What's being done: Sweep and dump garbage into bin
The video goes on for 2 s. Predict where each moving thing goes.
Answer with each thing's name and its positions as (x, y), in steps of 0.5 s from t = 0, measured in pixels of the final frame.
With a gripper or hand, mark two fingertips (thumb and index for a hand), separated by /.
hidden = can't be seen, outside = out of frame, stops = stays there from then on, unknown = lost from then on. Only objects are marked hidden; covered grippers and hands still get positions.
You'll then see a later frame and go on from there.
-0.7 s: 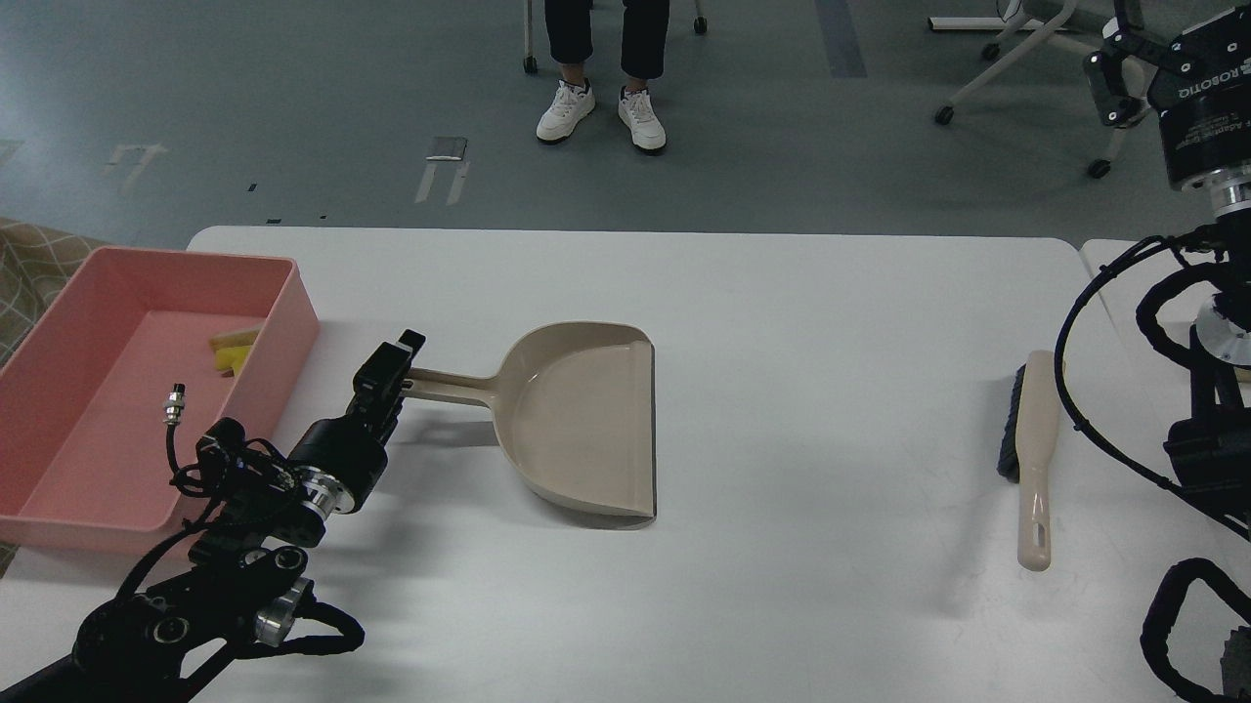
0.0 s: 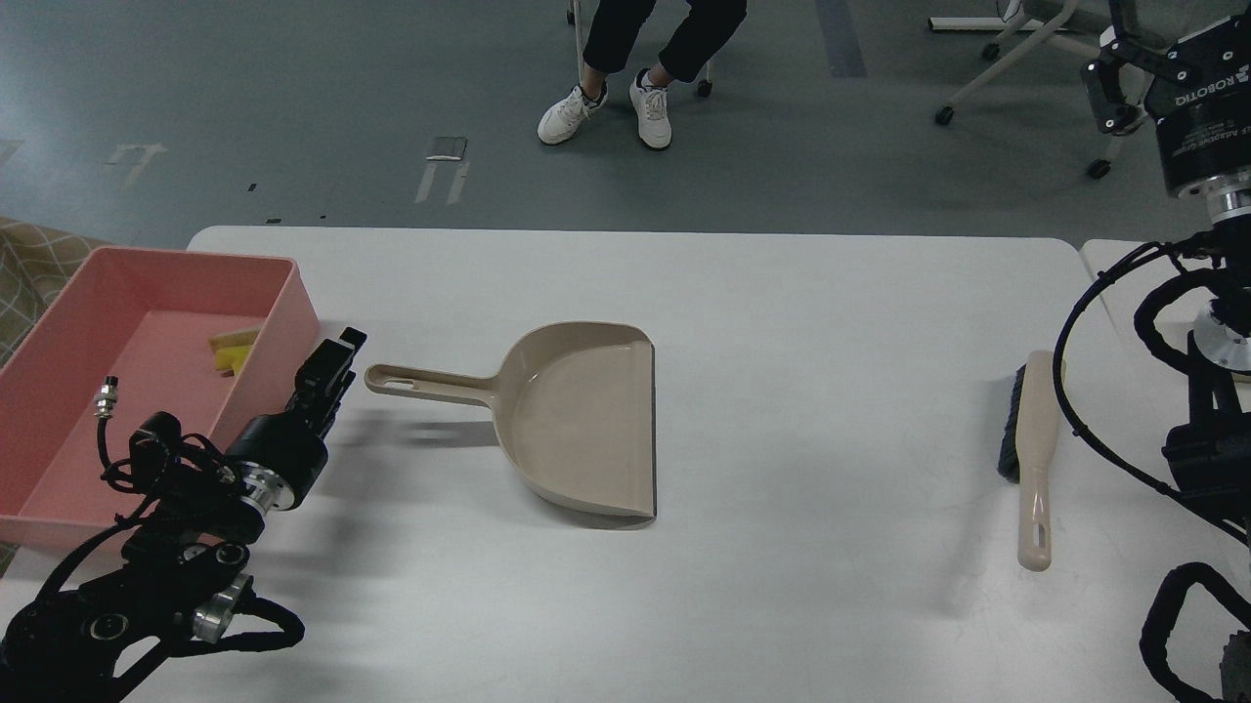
seated person's hand: outside outside (760, 4)/(753, 12) (866, 18)/(852, 30) (978, 72)/(960, 93)
robot's left gripper: (355, 335)/(346, 370) (347, 316)/(338, 354) (308, 232)/(301, 271) (196, 3)/(214, 68) outside/(360, 22)

